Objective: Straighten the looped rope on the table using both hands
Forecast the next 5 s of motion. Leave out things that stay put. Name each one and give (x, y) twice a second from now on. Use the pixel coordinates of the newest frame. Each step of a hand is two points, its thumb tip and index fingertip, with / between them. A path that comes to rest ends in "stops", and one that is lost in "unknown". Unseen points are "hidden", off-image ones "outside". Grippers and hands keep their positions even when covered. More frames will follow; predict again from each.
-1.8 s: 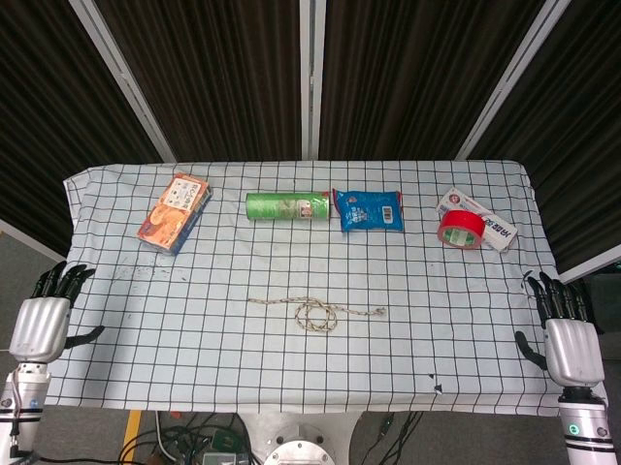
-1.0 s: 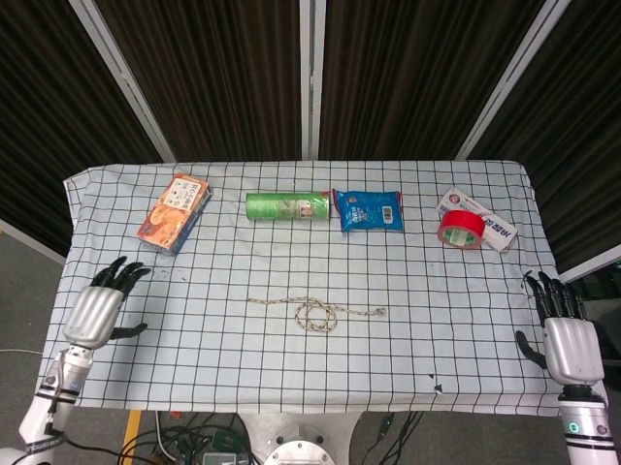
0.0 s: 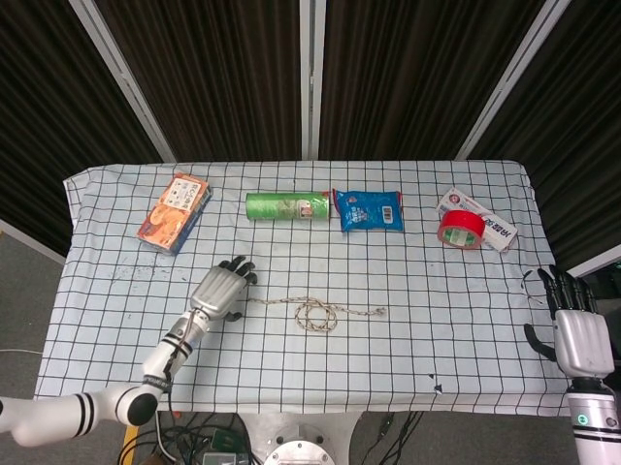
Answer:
left robot hand: (241, 315)/(255, 283) (258, 312)/(270, 288) (261, 307)/(268, 293) (261, 303)/(265, 296) (261, 302)/(264, 297) (260, 302)/(263, 297) (259, 301)/(261, 297) (259, 297)/(261, 294) (254, 295)/(256, 291) stops
right robot hand: (527, 325)/(540, 269) (527, 325)/(540, 269) (529, 325)/(542, 271) (528, 325)/(541, 271) (527, 325)/(541, 270) (527, 325)/(541, 270) (527, 324)/(541, 270) (500, 323)/(504, 269) (414, 313)/(404, 269) (380, 306)/(371, 279) (368, 308)/(359, 288)

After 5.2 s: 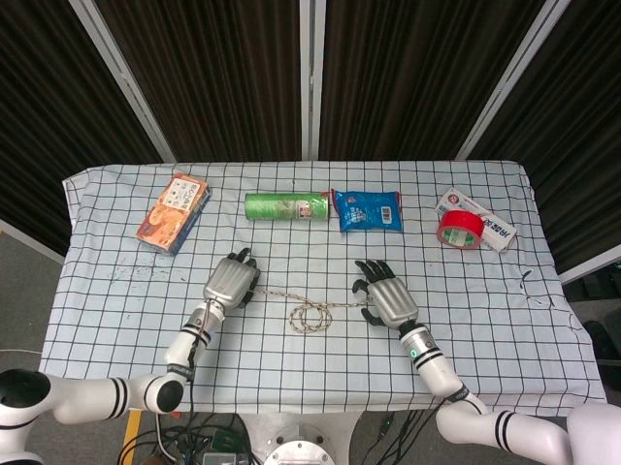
beige braided rope: (310, 311) (310, 311) (309, 311) (308, 311) (307, 309) (305, 304) (312, 304) (322, 301) stops
left robot hand: (251, 293)/(252, 289) (250, 293)/(251, 289) (249, 293)/(250, 289) (249, 293)/(250, 289) (240, 290)/(241, 286) (220, 285)/(222, 281) (187, 287)/(188, 283) (173, 291)/(174, 287) (170, 294)/(171, 290) stops
right robot hand: (363, 309)/(354, 292) (361, 309)/(354, 296) (360, 308)/(357, 301) (361, 307)/(359, 302) (371, 305)/(369, 301) (392, 302)/(390, 297) (439, 300)/(438, 295) (465, 306)/(464, 301) (468, 311)/(468, 307) (467, 315)/(467, 311) (467, 316)/(467, 312)

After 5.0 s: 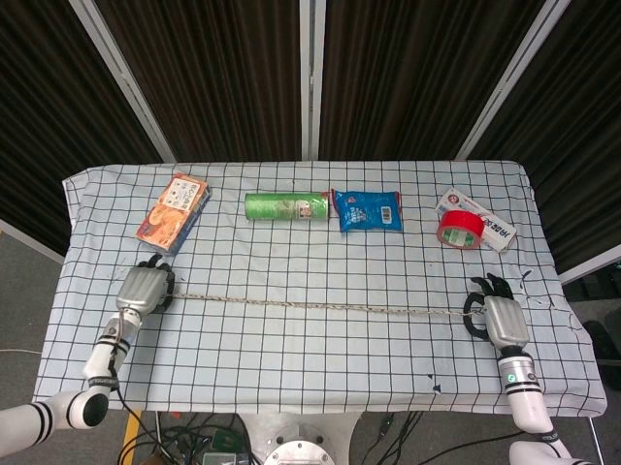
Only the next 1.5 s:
left robot hand: (170, 296)/(171, 293) (168, 297)/(169, 293) (166, 297)/(169, 279) (117, 306)/(109, 264)
right robot hand: (467, 316)/(467, 312) (467, 319)/(467, 312) (471, 319)/(475, 275) (509, 339)/(518, 288)

